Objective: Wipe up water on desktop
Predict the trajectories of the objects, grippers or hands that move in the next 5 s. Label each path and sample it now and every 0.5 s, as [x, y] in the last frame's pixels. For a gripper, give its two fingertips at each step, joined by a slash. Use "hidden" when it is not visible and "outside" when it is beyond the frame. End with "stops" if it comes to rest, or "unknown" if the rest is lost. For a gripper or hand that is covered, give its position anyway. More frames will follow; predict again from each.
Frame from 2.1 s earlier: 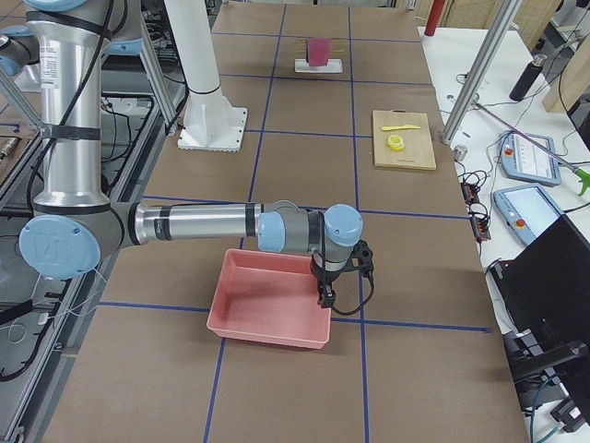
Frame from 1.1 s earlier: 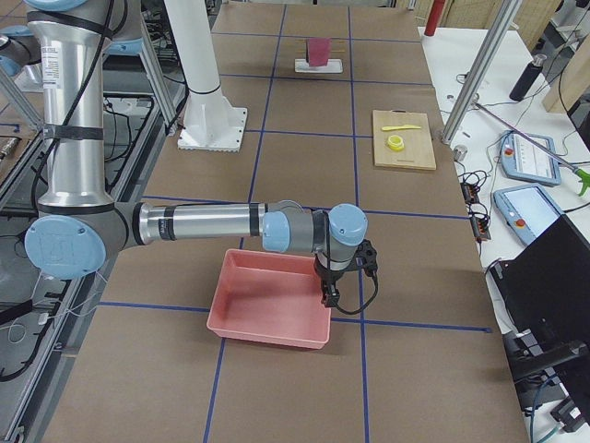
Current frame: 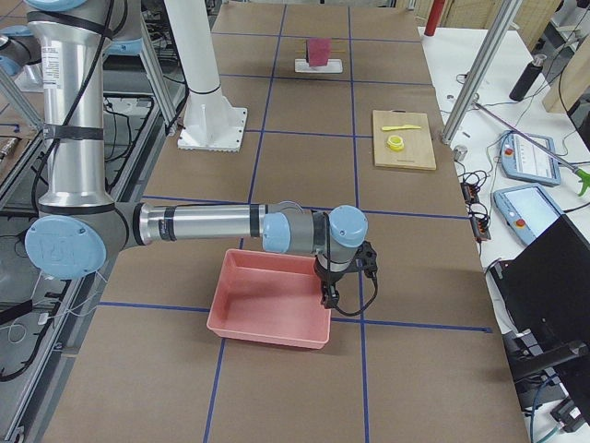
pink cloth: [318, 52] [318, 52] [318, 52] [318, 52] [318, 52] [318, 52] [322, 52] [327, 53] [330, 60] [331, 90] [332, 107]
robot's left gripper: outside/[319, 5] outside/[321, 5] [326, 11]/[325, 15] [326, 27]/[326, 32] [319, 36]/[319, 41] [318, 40]/[318, 43] [318, 40]/[318, 41] [319, 35]/[319, 35] [330, 46]/[330, 46] [334, 78]/[334, 78] [331, 104]/[331, 104]
robot's right gripper: [318, 272]/[324, 302] [319, 271]/[325, 301] [330, 261]/[338, 290] [331, 259]/[338, 289] [328, 260]/[336, 290] [326, 260]/[333, 290] [326, 260]/[333, 289] [327, 253]/[335, 282] [328, 221]/[340, 247] [326, 177]/[341, 200] [329, 126]/[343, 145]

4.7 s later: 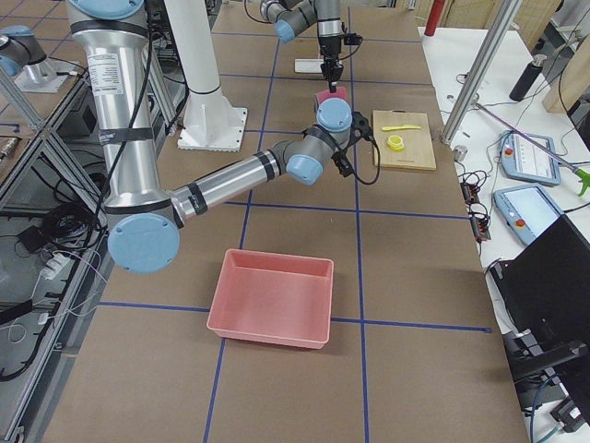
pink cloth: [332, 104] [332, 109] [332, 113] [333, 118] [329, 124] [326, 130] [321, 138] [314, 155] [306, 172] [300, 187] [304, 180]
robot's left gripper: [332, 92]/[332, 92] [333, 109]/[334, 109] [333, 110]/[334, 110] [333, 107]/[333, 107] [333, 105]/[334, 105] [333, 102]/[335, 102] [333, 82]/[346, 81] [338, 63]/[351, 62] [347, 53]/[358, 52] [352, 50]/[362, 49] [352, 47]/[363, 46]
robot's right gripper: [328, 152]/[342, 174] [325, 113]/[340, 131] [317, 107]/[331, 123] [314, 107]/[327, 120] [317, 110]/[325, 119] [319, 115]/[320, 116] [307, 142]/[308, 143] [287, 146]/[287, 148] [280, 147]/[280, 148] [294, 187]/[294, 188] [299, 171]/[299, 172]

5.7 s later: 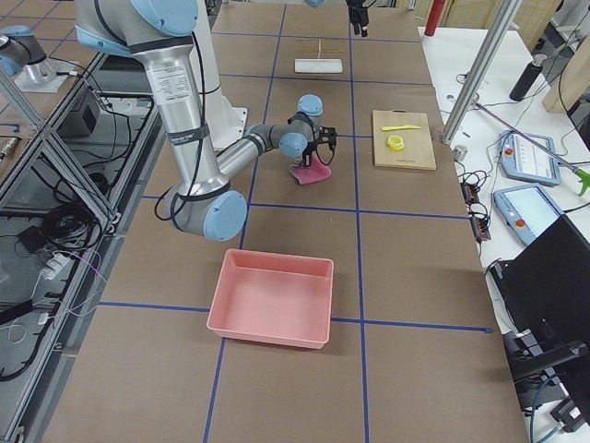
pink cloth: [311, 170] [310, 171] [308, 172] [312, 194] [307, 240] [288, 281] [281, 292] [274, 303] [269, 312] stops
robot's left gripper: [356, 35]/[362, 37] [359, 15]/[363, 19] outside/[364, 6] outside outside outside outside outside/[340, 3] [320, 0]/[317, 7] stops
robot's right gripper: [306, 166]/[306, 167] [304, 200]/[304, 201] [297, 175]/[297, 176] [309, 176]/[309, 177] [296, 236]/[296, 238] [269, 275]/[270, 278] [258, 276]/[262, 301] [274, 273]/[281, 304] [295, 271]/[303, 301] [295, 274]/[303, 305] [287, 277]/[294, 307]

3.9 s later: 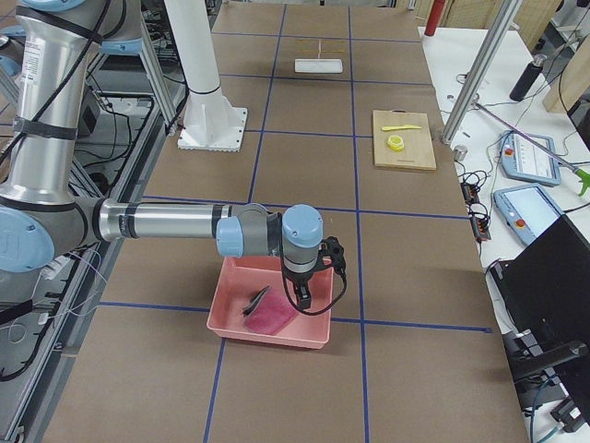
robot's right gripper: [292, 273]/[300, 303] [296, 273]/[305, 303] [290, 276]/[297, 307] [283, 277]/[290, 308] [284, 277]/[291, 307] [281, 278]/[288, 309] [284, 278]/[289, 309] [283, 284]/[288, 315] stops

